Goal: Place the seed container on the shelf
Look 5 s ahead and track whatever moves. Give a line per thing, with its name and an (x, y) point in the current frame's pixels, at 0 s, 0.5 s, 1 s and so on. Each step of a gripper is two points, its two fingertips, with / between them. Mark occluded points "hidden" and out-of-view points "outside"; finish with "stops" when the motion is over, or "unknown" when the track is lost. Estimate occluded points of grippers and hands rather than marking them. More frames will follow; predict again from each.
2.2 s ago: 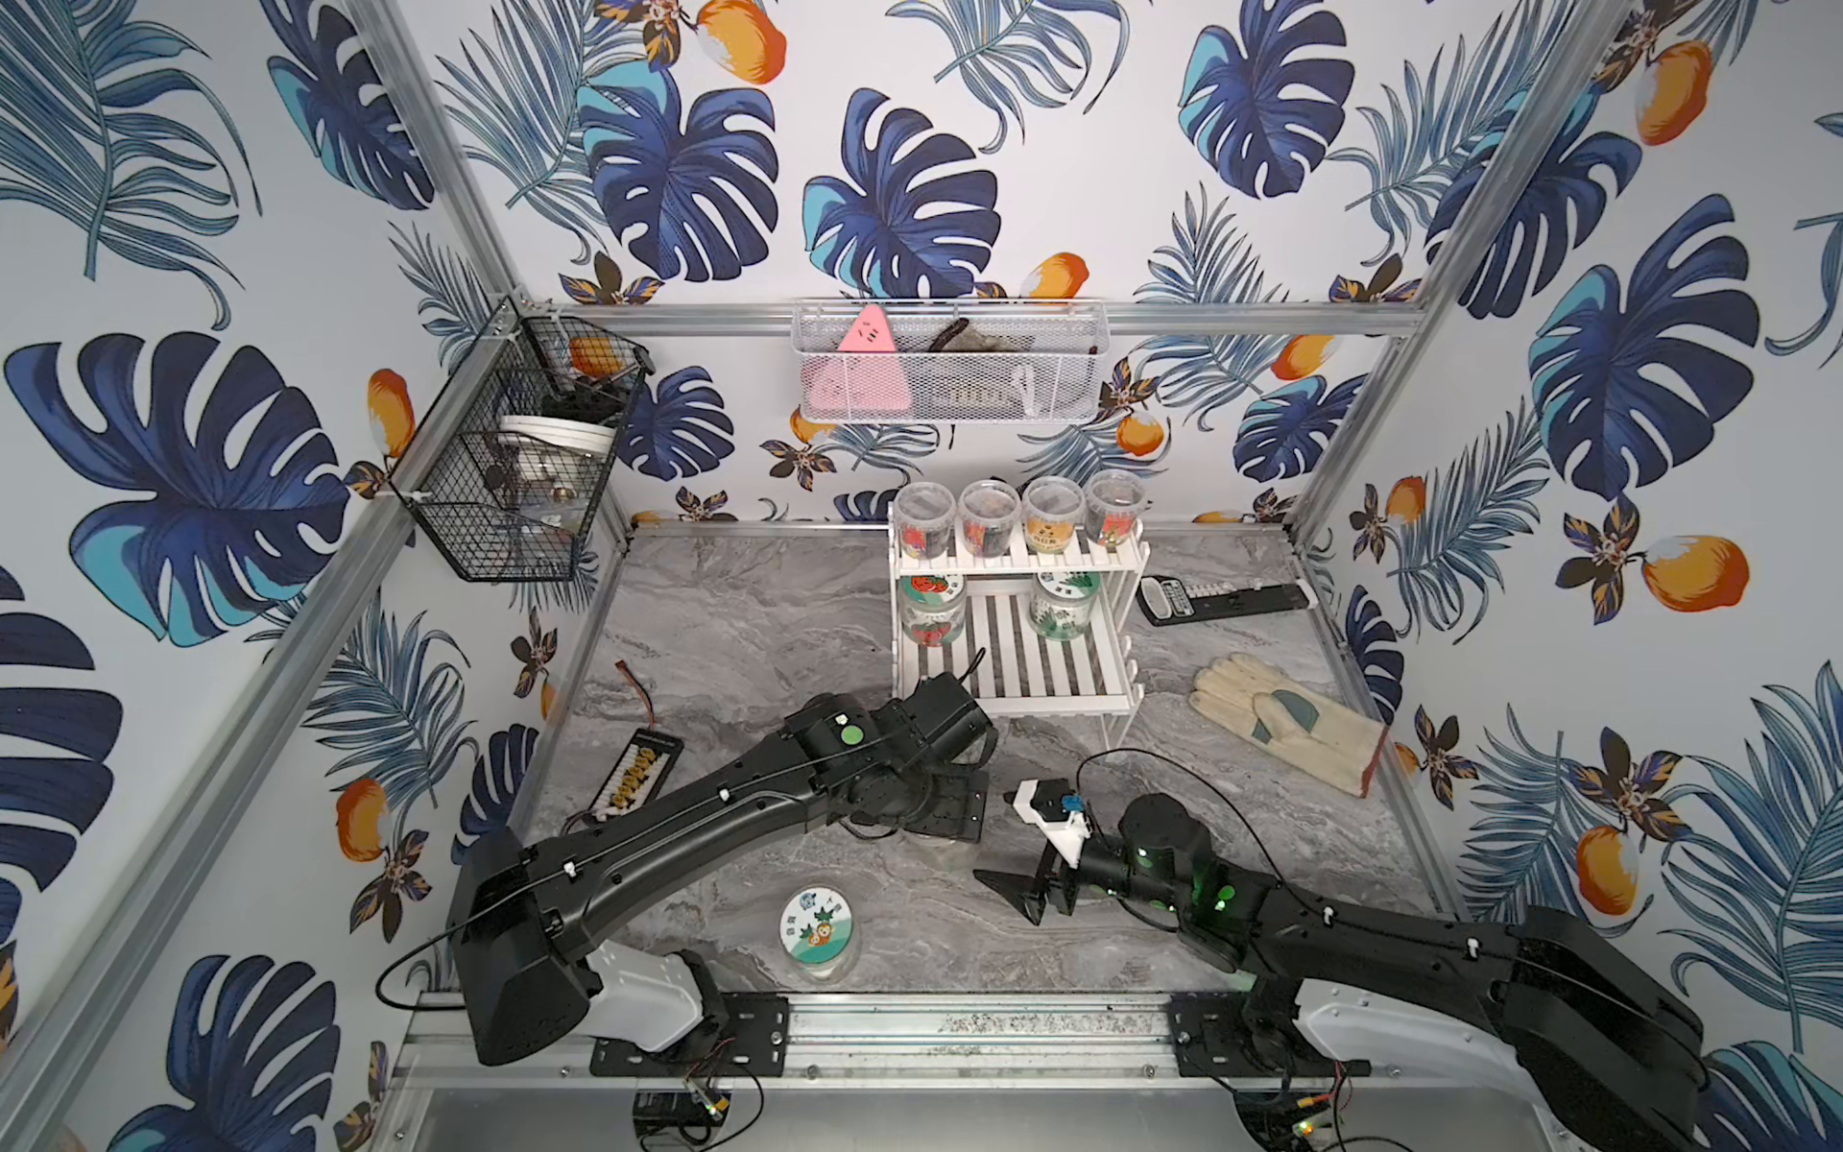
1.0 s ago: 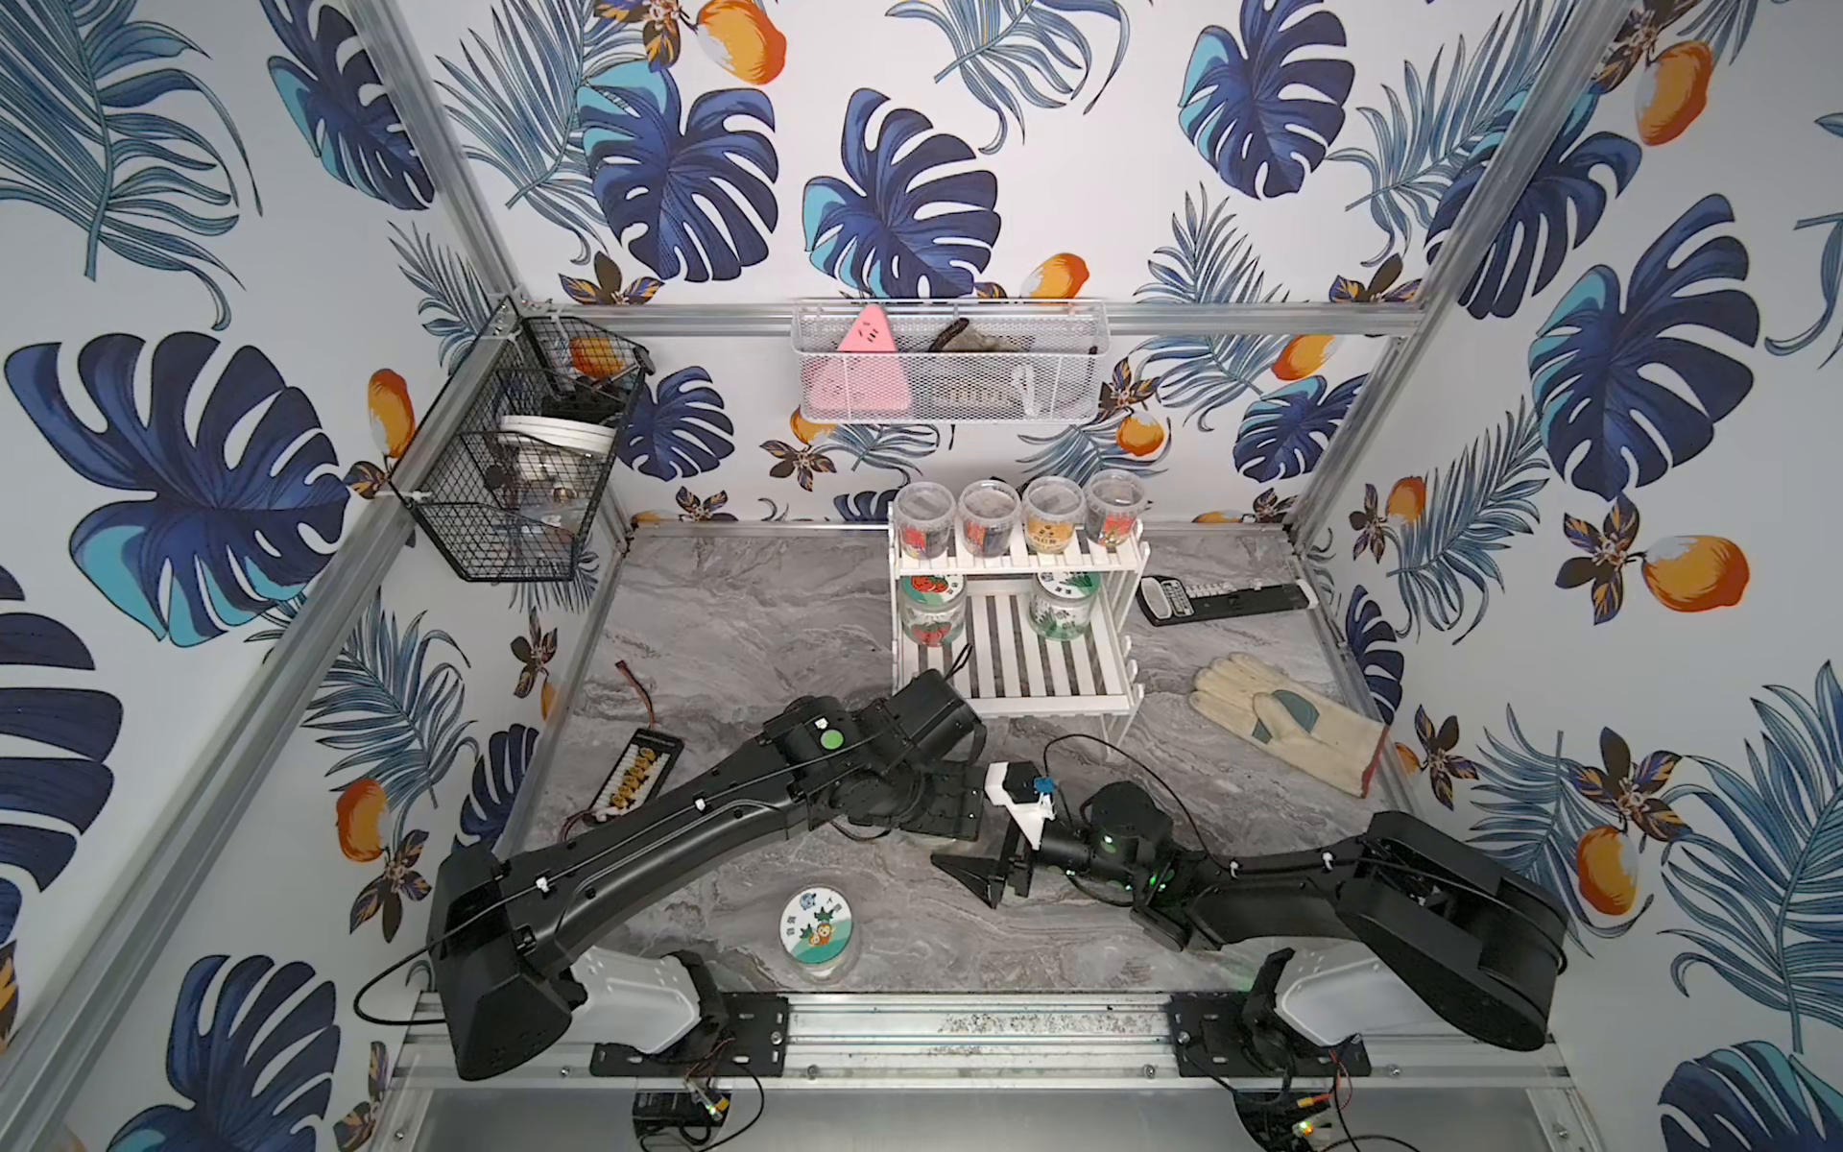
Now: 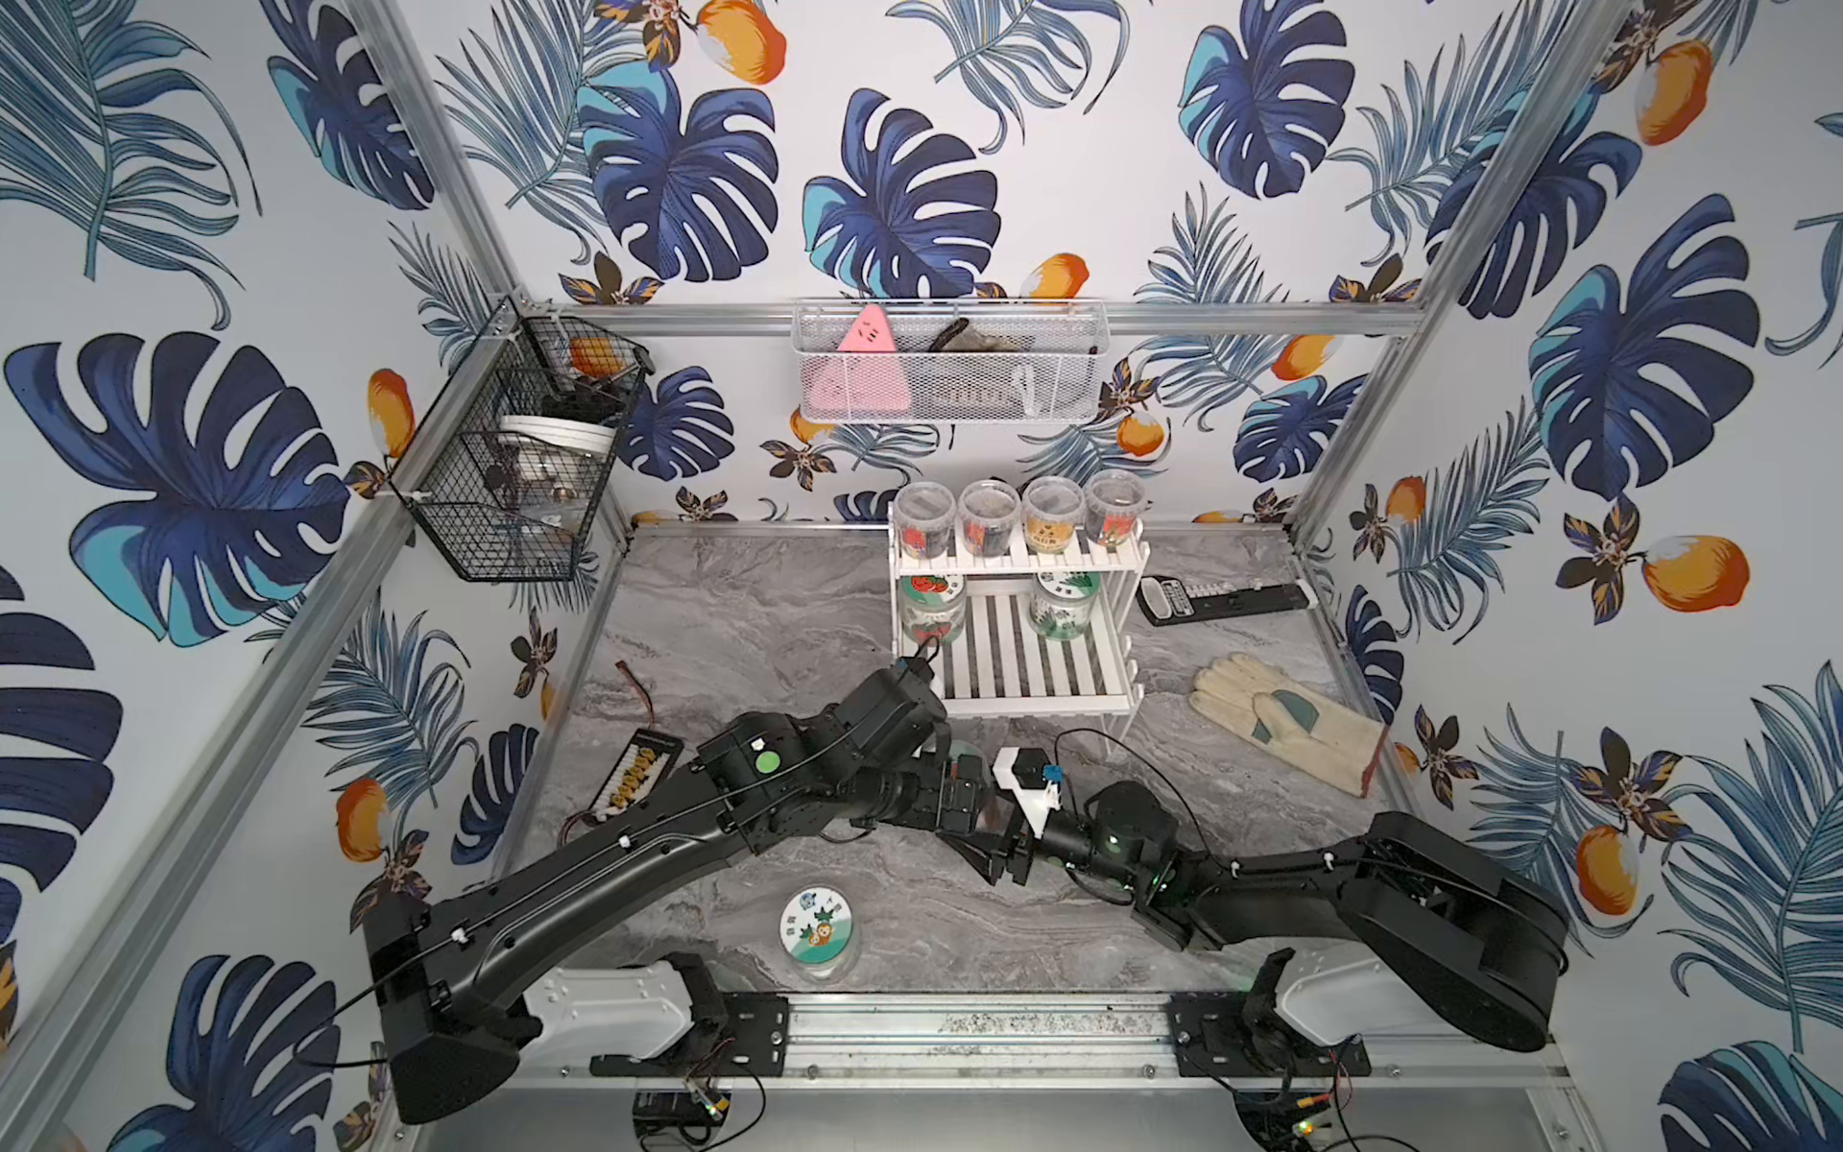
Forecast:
clear seed jar with red tomato lid: hidden (956, 694) (952, 681) (946, 666) (944, 659) stops
robot's left gripper: (904, 785)/(986, 797) (821, 758)/(906, 755) (808, 769)/(892, 765) (810, 776)/(894, 773) (817, 778)/(900, 776) (817, 780)/(899, 777) (818, 784)/(900, 781) (818, 785)/(900, 782) (817, 787)/(899, 785) (795, 793)/(880, 789) (756, 898)/(844, 896)
robot's right gripper: (938, 829)/(964, 774) (934, 742)/(972, 702) (927, 701)/(970, 668) (915, 692)/(964, 657) (935, 706)/(986, 669) (954, 697)/(990, 676) (946, 697)/(976, 674) (947, 690)/(978, 667) (942, 693)/(972, 669) (954, 703)/(992, 671) (964, 825)/(999, 781)

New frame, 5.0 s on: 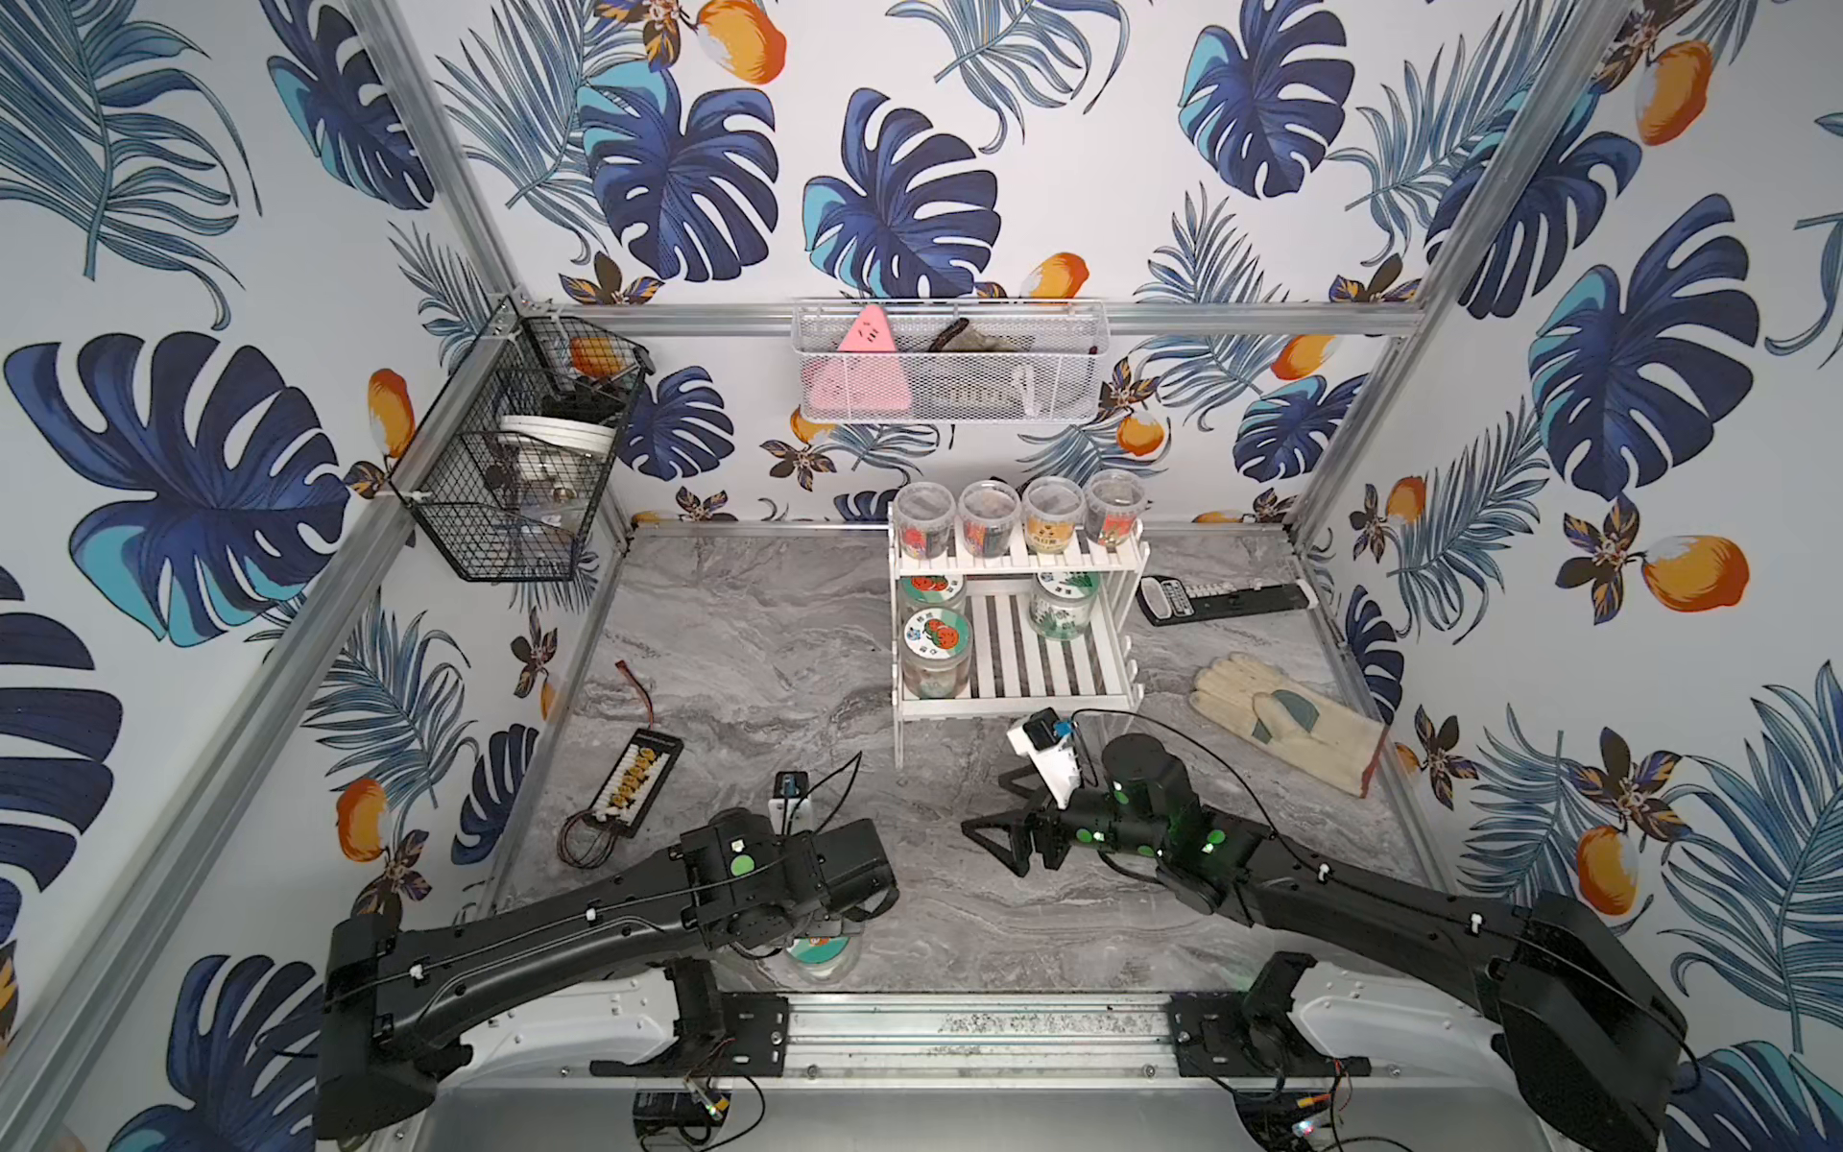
clear seed jar with white and teal lid: (818, 930) (818, 930) (818, 930) hidden hidden (939, 772) (935, 768) (933, 764) (947, 766) (974, 766) (992, 765)
robot's left gripper: (756, 898)/(844, 896) (774, 920)/(860, 920) (775, 925)/(856, 925) (822, 881)/(900, 891) (889, 755)/(962, 783) (901, 741)/(976, 764) (900, 740)/(975, 762) (900, 740)/(975, 761) (910, 740)/(991, 763) (945, 736)/(1018, 757) (953, 739)/(1015, 757)
robot's right gripper: (964, 825)/(999, 781) (969, 850)/(1007, 808) (969, 853)/(1007, 812) (978, 856)/(1016, 812) (980, 857)/(1003, 785) (945, 816)/(977, 741) (931, 807)/(964, 732) (927, 802)/(956, 735) (938, 802)/(965, 747) (962, 799)/(993, 749) (961, 794)/(995, 744)

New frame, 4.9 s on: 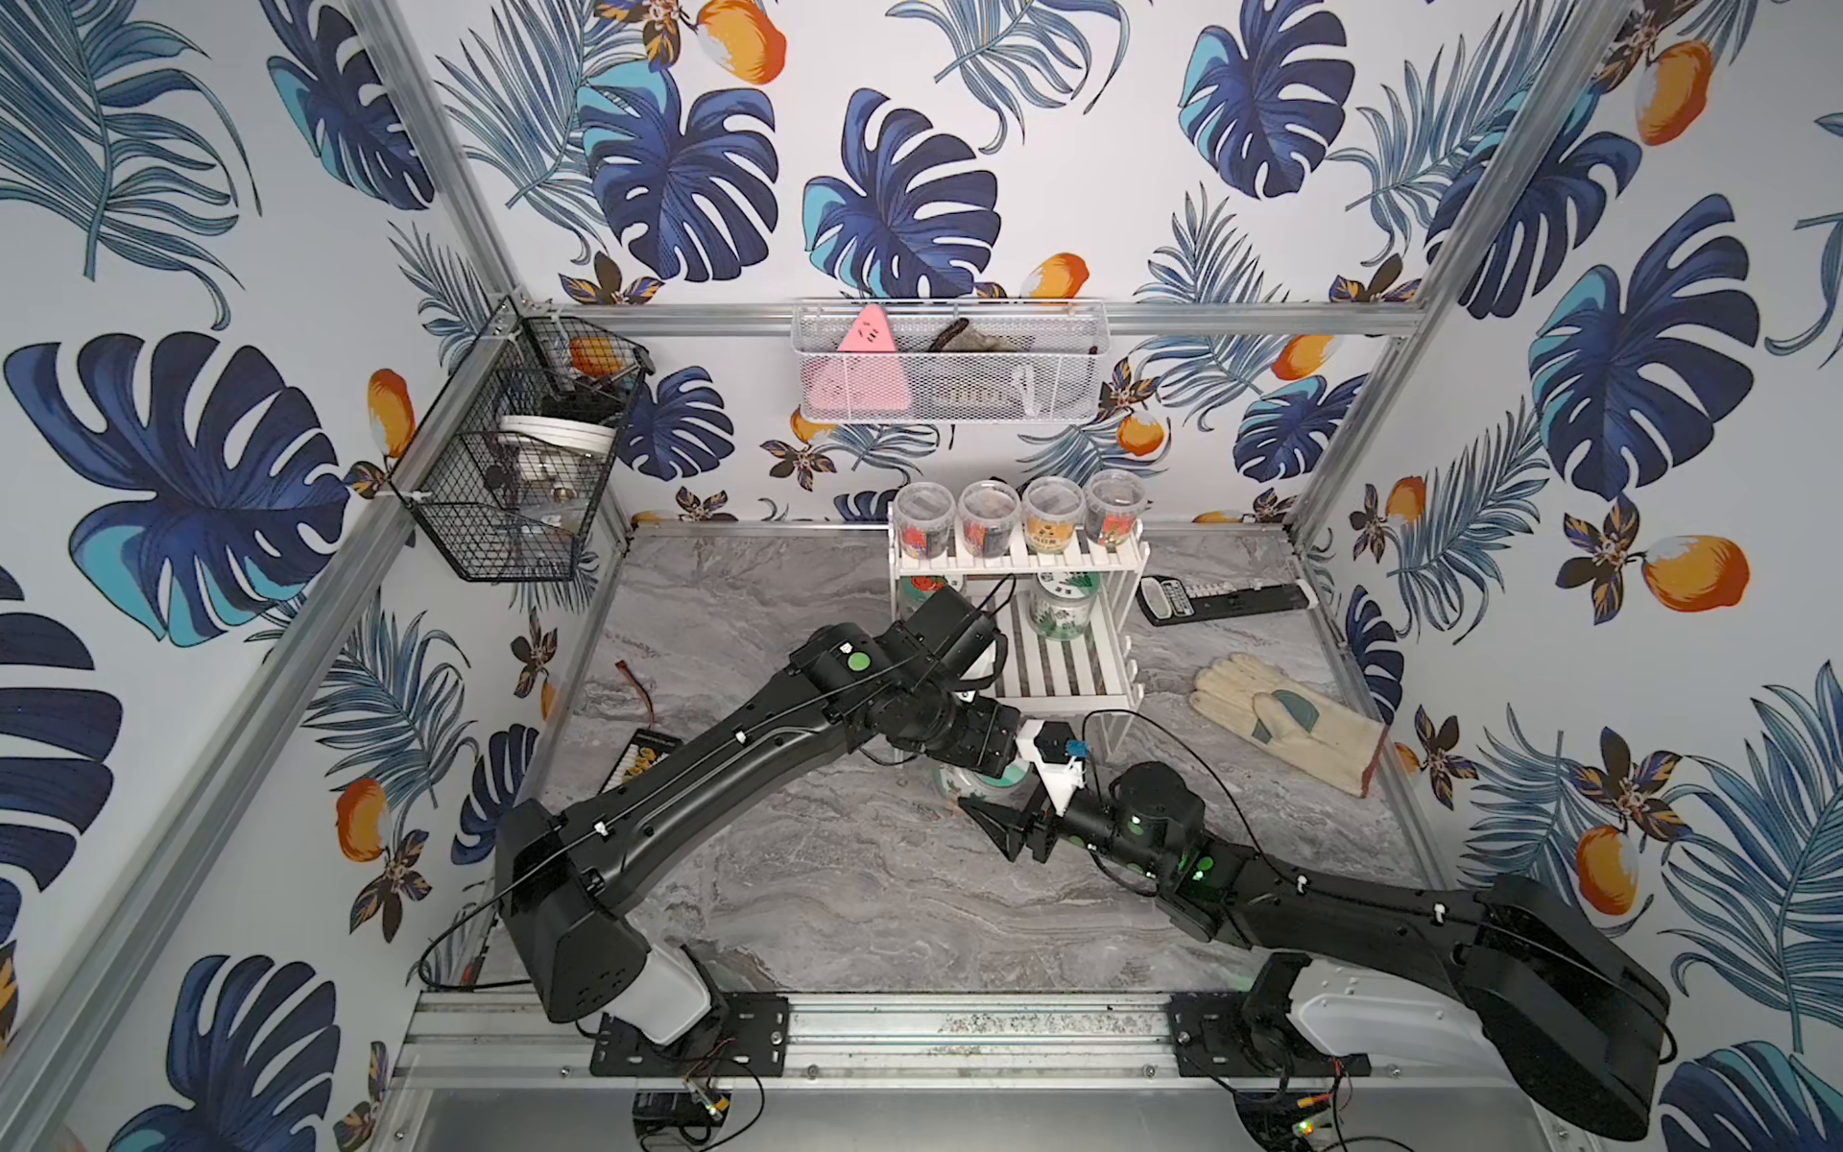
clear seed jar with white and teal lid: (988, 766) (1009, 761) (1040, 731) (1082, 670) (1075, 654) stops
robot's left gripper: (954, 739)/(1017, 757) (947, 737)/(1025, 755) (930, 712)/(1009, 726) (916, 723)/(993, 731) (915, 733)/(992, 739) (917, 733)/(994, 739) (918, 732)/(994, 738) (920, 732)/(996, 739) (919, 732)/(996, 738) (915, 733)/(992, 739) (816, 707)/(898, 708)
robot's right gripper: (961, 797)/(996, 744) (971, 788)/(1006, 741) (1013, 750)/(1057, 715) (1052, 697)/(1105, 675) (1052, 682)/(1106, 666) (1046, 683)/(1101, 666) (1042, 674)/(1103, 657) (1059, 678)/(1117, 663) (1064, 674)/(1112, 662) (1074, 672)/(1126, 659) (1163, 657)/(1250, 662)

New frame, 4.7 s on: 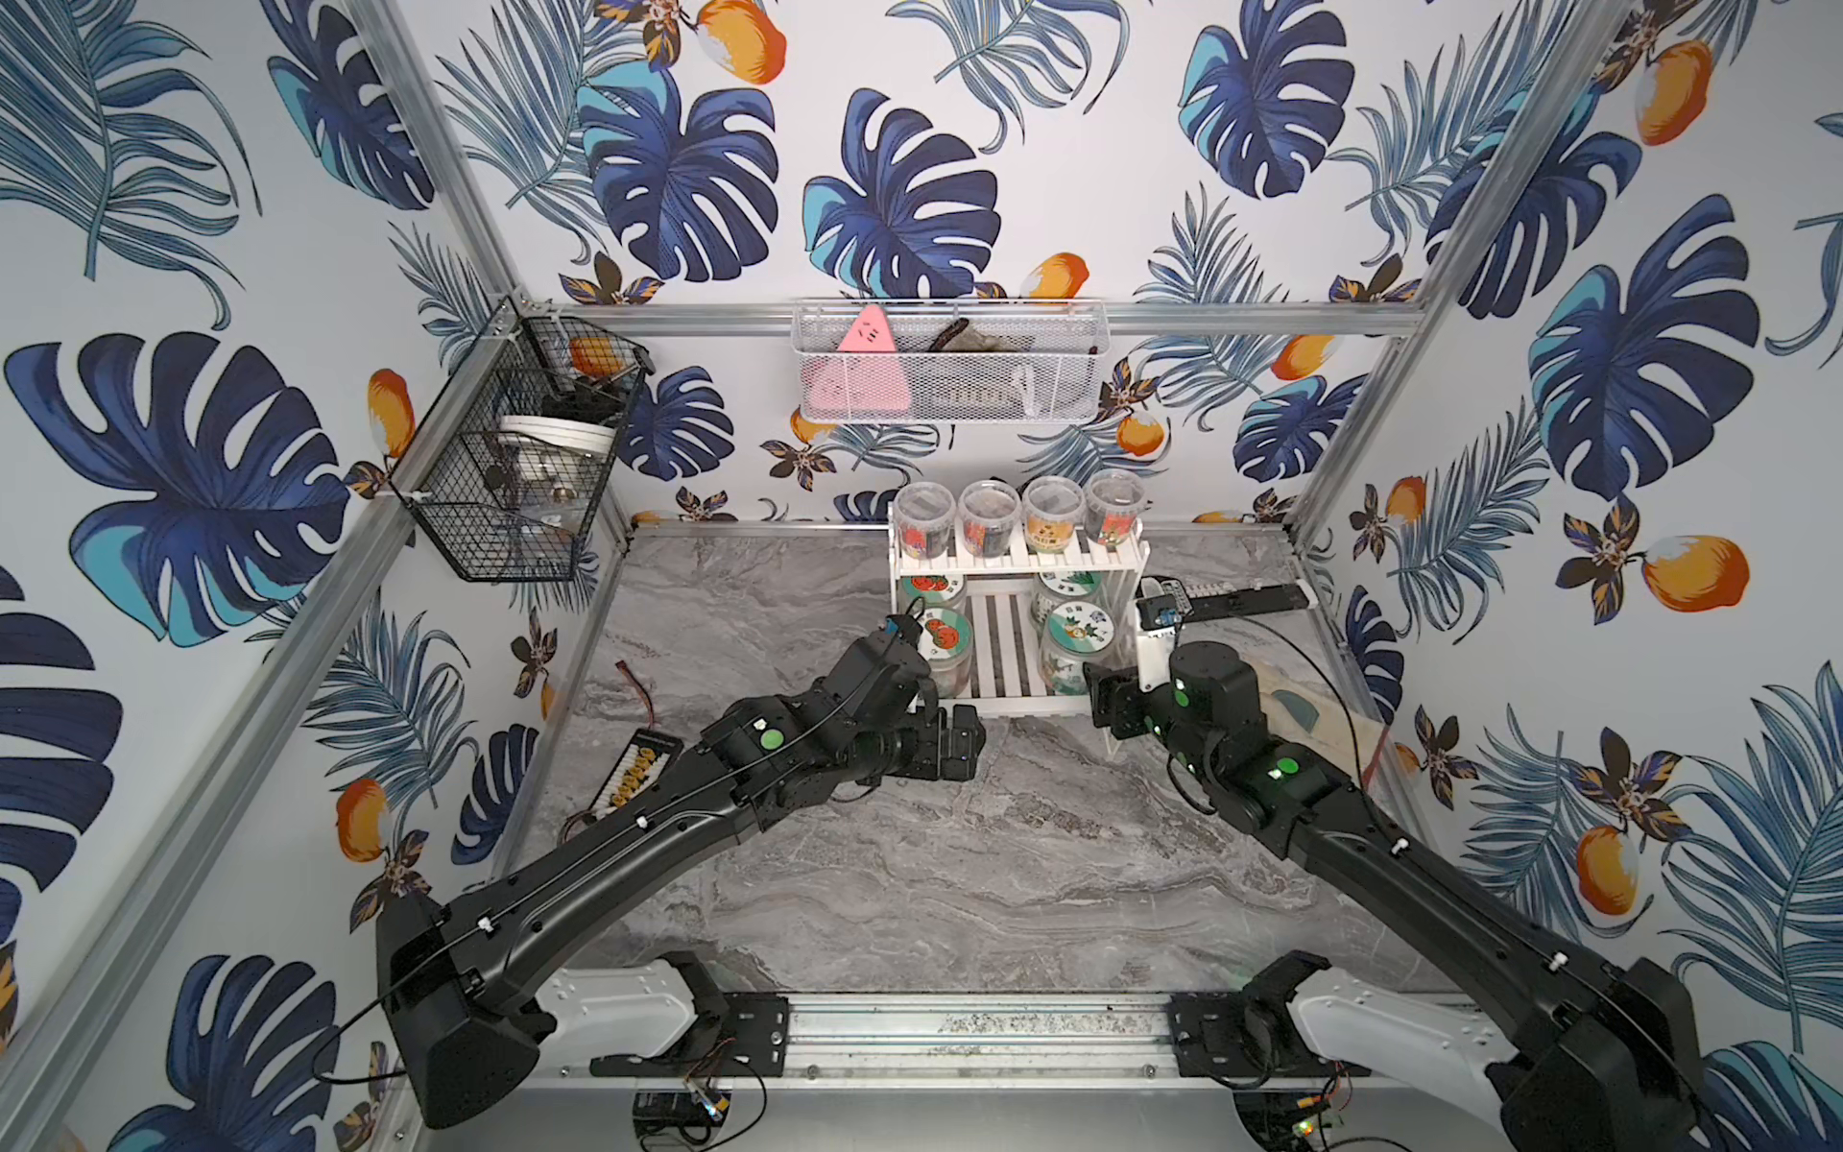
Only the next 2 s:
robot's left gripper: (906, 731)/(984, 737) (753, 703)/(835, 695) (729, 699)/(800, 702) stops
robot's right gripper: (1086, 667)/(1146, 654) (1203, 667)/(1288, 683) (1184, 689)/(1255, 705) (1161, 688)/(1228, 696) (1166, 685)/(1233, 696)

